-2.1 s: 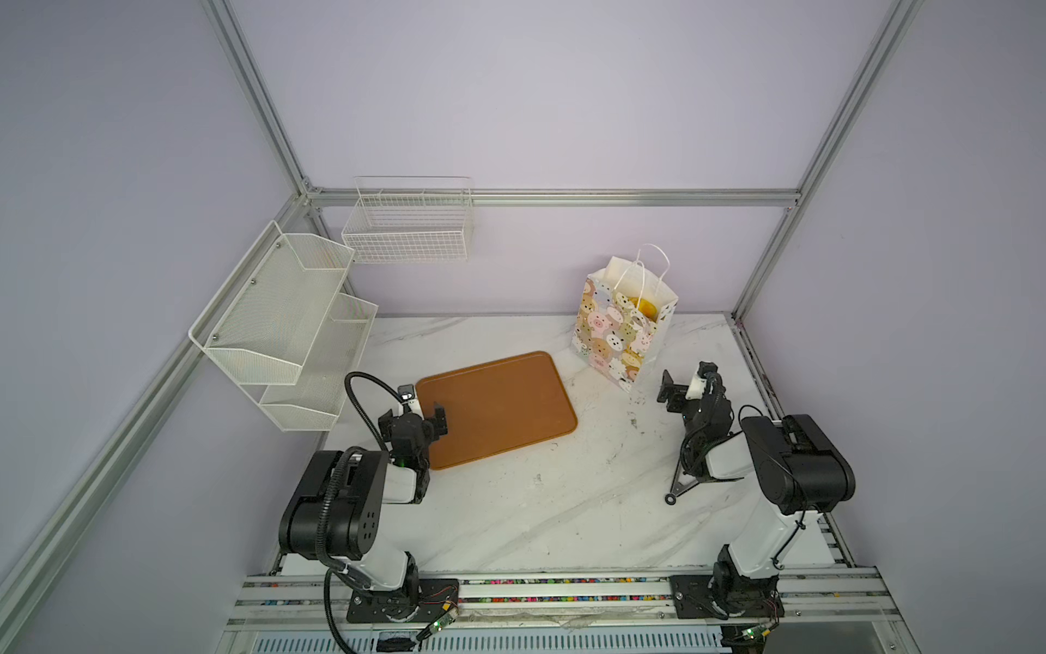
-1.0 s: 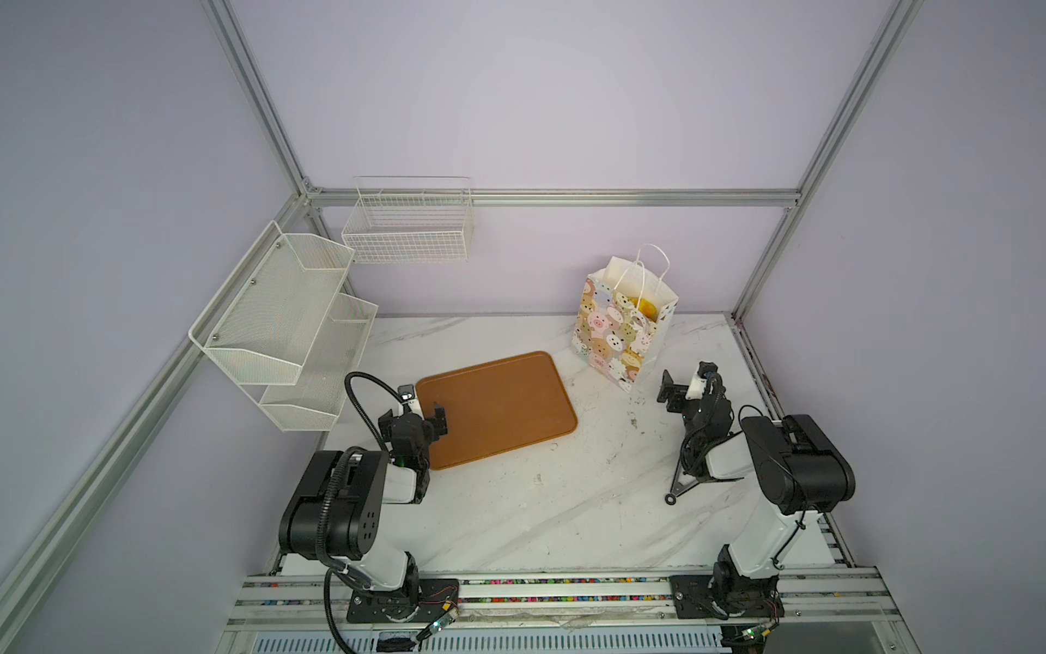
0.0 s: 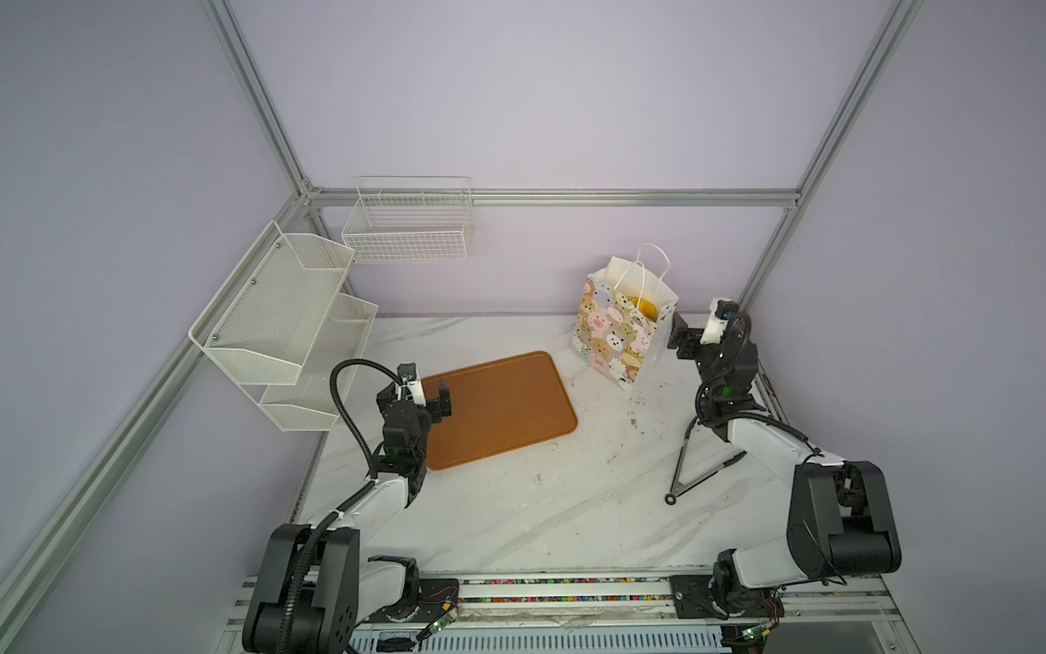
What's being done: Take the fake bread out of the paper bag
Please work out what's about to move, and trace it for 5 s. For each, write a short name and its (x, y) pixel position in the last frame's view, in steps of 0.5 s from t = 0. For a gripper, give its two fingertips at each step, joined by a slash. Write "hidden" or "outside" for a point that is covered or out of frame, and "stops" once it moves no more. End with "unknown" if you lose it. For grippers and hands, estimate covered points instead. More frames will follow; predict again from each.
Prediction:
black tongs: (698, 463) (698, 463) (698, 463) (673, 458) (649, 453) (624, 448) (617, 428) (605, 399) (591, 348) (591, 338) (590, 329)
robot's left gripper: (398, 382)/(441, 380) (524, 372)/(562, 392) (597, 430)/(626, 464) (587, 414)/(618, 447) (597, 460)/(624, 496) (601, 457)/(622, 478) (602, 462)/(609, 469) (587, 414)/(595, 420) (568, 362)/(576, 368) stops
robot's right gripper: (675, 313)/(713, 313) (679, 343)/(704, 351) (671, 442)/(690, 452) (622, 440)/(629, 443) (617, 402)/(634, 410) (633, 394)/(651, 401) (633, 385)/(650, 390) (632, 359)/(648, 357) (606, 346)/(616, 336) (602, 344)/(603, 331) (601, 341)/(598, 326)

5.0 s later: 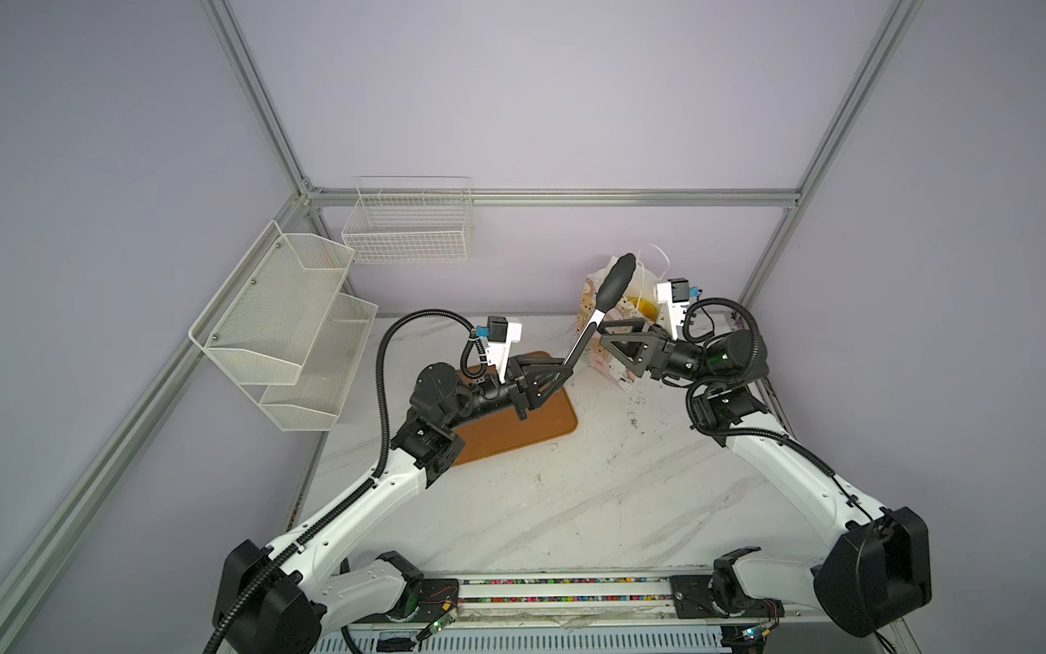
black tongs: (590, 329) (592, 335) (592, 340) (588, 344) (580, 353) (579, 354) (580, 354) (580, 353) (560, 349) (533, 349) (529, 363)
robot's left gripper: (566, 364)/(570, 369) (571, 371)/(575, 377) (565, 376)/(577, 390) (573, 383)/(585, 399) (580, 377)/(589, 391) (583, 381)/(589, 390) (584, 382)/(589, 391) (582, 380)/(587, 390) (578, 379)/(580, 383) (534, 381)/(541, 383) (529, 391)/(536, 393)
robot's right gripper: (601, 341)/(598, 326) (595, 340)/(589, 327) (588, 334)/(587, 331) (581, 344)/(579, 340) (571, 358)/(570, 353) (570, 358)/(569, 353) (570, 357)/(569, 353) (570, 354)/(569, 349) (570, 351)/(570, 337) (670, 246)/(688, 246) (661, 272)/(683, 273)

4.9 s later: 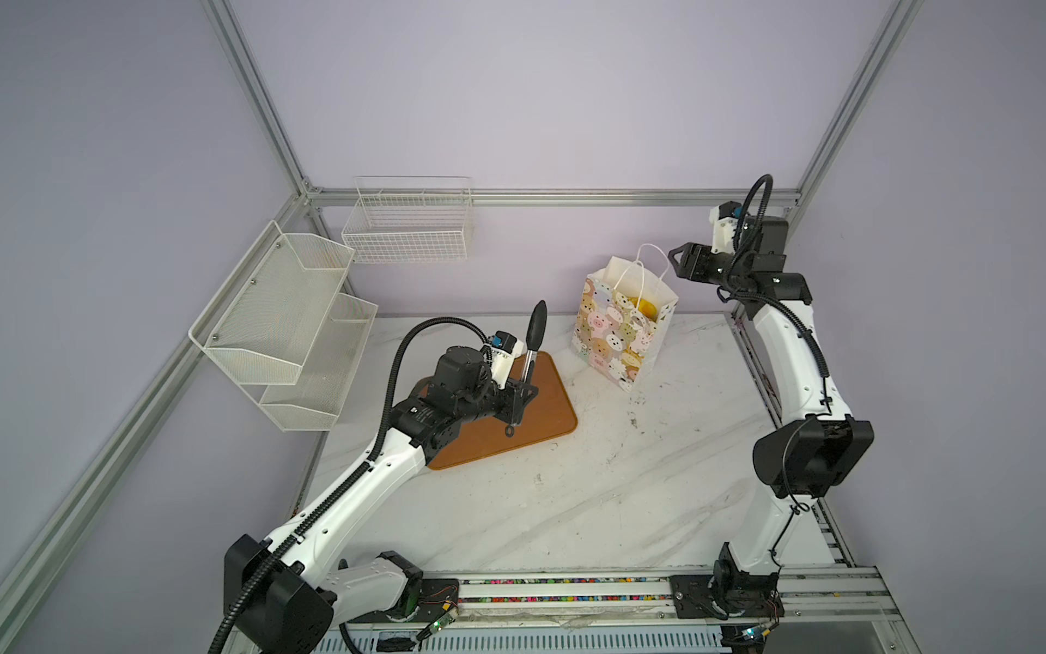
patterned paper bag: (624, 322) (624, 322) (615, 322) (616, 324) (607, 341) (565, 379) (569, 386) (572, 394) (578, 400) (587, 404) (593, 407)
black tongs: (528, 361) (531, 369) (531, 374) (531, 376) (524, 380) (515, 392) (517, 402) (519, 412) (529, 417) (546, 416) (557, 415)
orange oval fake bread: (644, 309) (644, 309) (633, 307) (629, 309) (605, 324) (575, 366) (578, 375) (581, 383) (585, 389) (592, 392) (596, 394)
ridged fake bread roll: hidden hidden hidden hidden (601, 354) (570, 403) (576, 409) (581, 416) (587, 420) (593, 423) (597, 425)
robot's left gripper: (529, 388)/(536, 391) (530, 394)/(537, 396) (530, 398)/(537, 401) (529, 401)/(536, 404) (522, 403)/(530, 406) (503, 420)/(511, 422) (480, 431)/(488, 433) (500, 440)/(508, 445) (527, 443)/(537, 449) (541, 438)/(554, 443) (544, 434)/(559, 440)
robot's right gripper: (669, 255)/(692, 256) (654, 278)/(671, 277) (634, 284)/(641, 283) (643, 284)/(643, 283) (609, 318)/(609, 318) (593, 356)/(594, 355) (594, 362)/(595, 362) (599, 369)/(599, 369) (611, 374)/(611, 373) stops

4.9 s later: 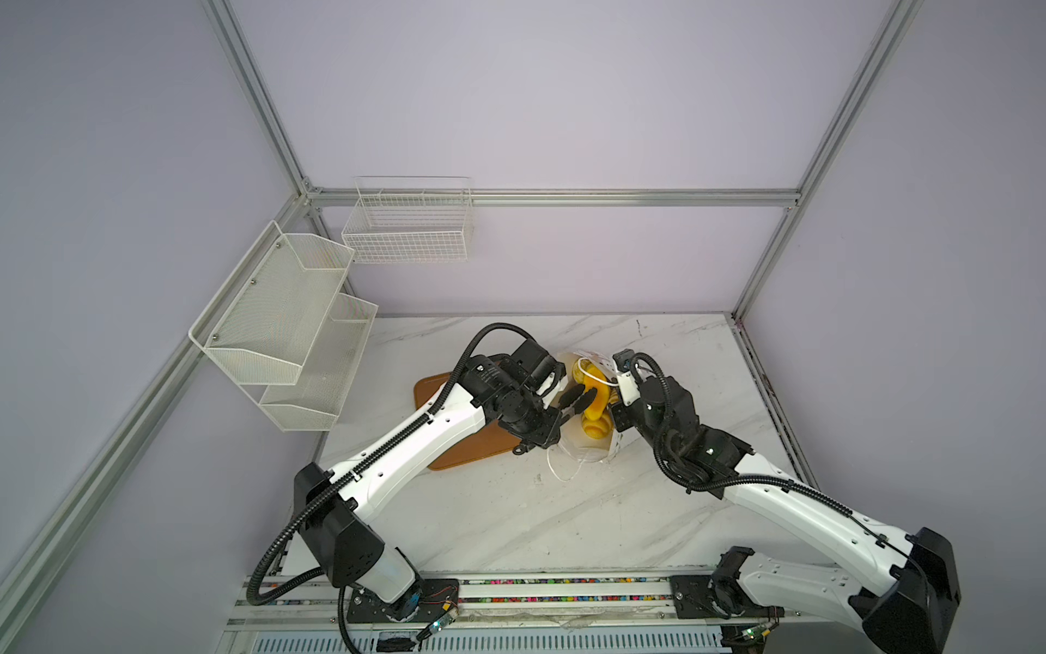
patterned paper bag: (593, 407) (593, 407) (593, 407) (593, 407) (592, 407) (593, 408) (595, 409) (595, 409) (595, 407) (592, 398) (588, 386)
black tongs: (557, 415) (557, 412) (556, 408) (555, 413) (554, 422) (560, 424) (567, 425) (572, 418) (572, 409) (555, 401) (505, 391)
orange oval fake bread: (597, 394) (592, 395) (588, 395) (588, 395) (590, 393) (591, 392) (593, 392) (593, 391) (591, 390) (577, 383) (526, 367)
robot's left gripper: (544, 434)/(559, 439) (550, 425)/(565, 429) (545, 423)/(561, 427) (539, 423)/(555, 429) (533, 432)/(550, 441) (543, 447)/(561, 458) (543, 438)/(561, 451) (552, 422)/(570, 435) (562, 422)/(570, 428) (545, 411)/(555, 417) (509, 405)/(519, 410)

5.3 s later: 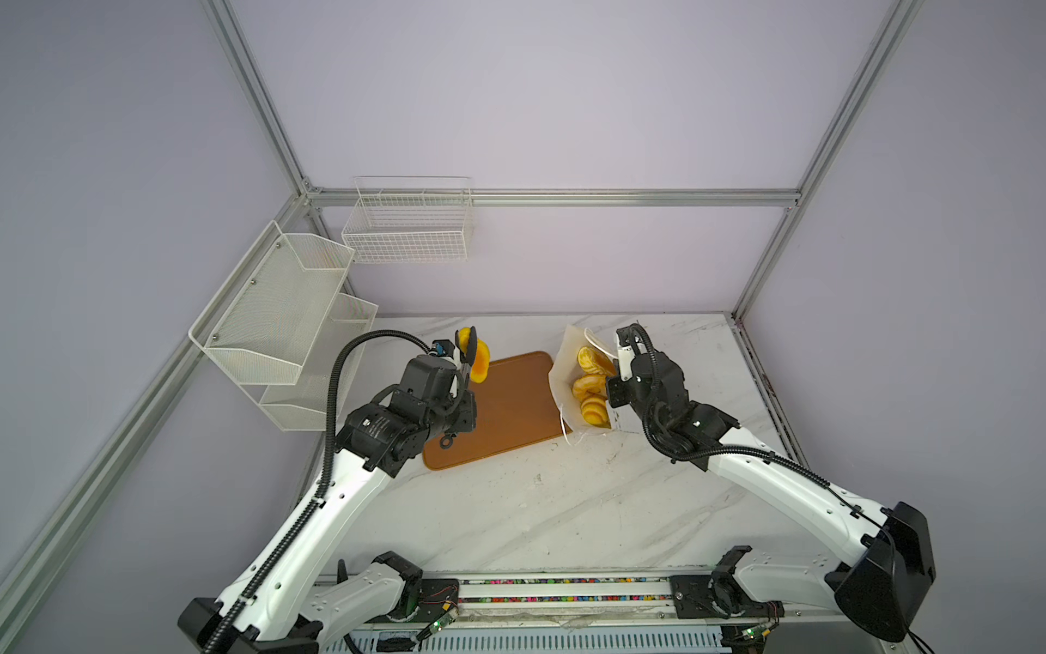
black tongs: (461, 381) (430, 409) (434, 412) (427, 415) (412, 431) (411, 441) (422, 443) (436, 435) (444, 425) (448, 415) (453, 404)
orange oval fake bread: (474, 355) hidden hidden (431, 419) (430, 422) (430, 423) (430, 422) hidden hidden hidden hidden
robot's left gripper: (460, 401)/(471, 401) (423, 437)/(433, 435) (426, 443)/(443, 439) (424, 440)/(445, 435) (399, 452)/(416, 444) (419, 463)/(429, 458) (426, 464)/(438, 457) (425, 460)/(445, 458) (418, 459)/(435, 463) (420, 458)/(431, 461) (452, 422)/(462, 420)

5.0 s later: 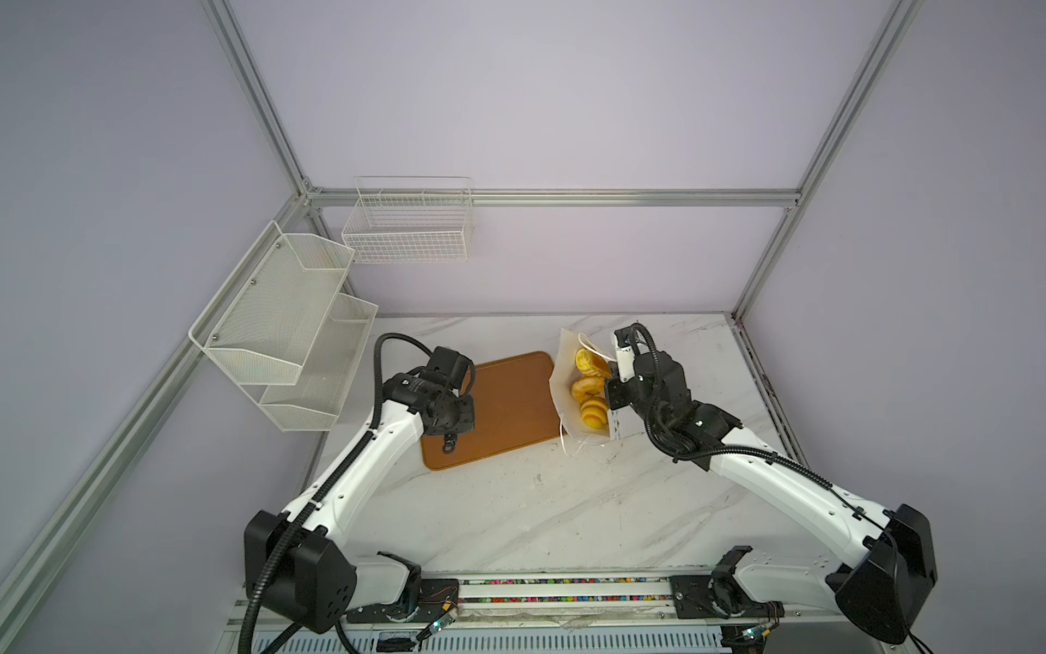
black tongs: (453, 404) (440, 403) (439, 416) (436, 425) (436, 424) (454, 413) (526, 374) (534, 384) (558, 399) (565, 398) (565, 392)
orange oval fake bread: hidden (440, 370) (443, 383) (440, 393) (437, 395) stops
robot's left gripper: (452, 422)/(462, 420) (454, 431)/(461, 426) (449, 435)/(453, 429) (440, 455)/(446, 444) (435, 467)/(444, 455) (458, 431)/(468, 428) (519, 395)/(532, 398) (520, 402)/(536, 405) (551, 426)/(566, 427) (557, 425)/(576, 424) (562, 406)/(580, 402)

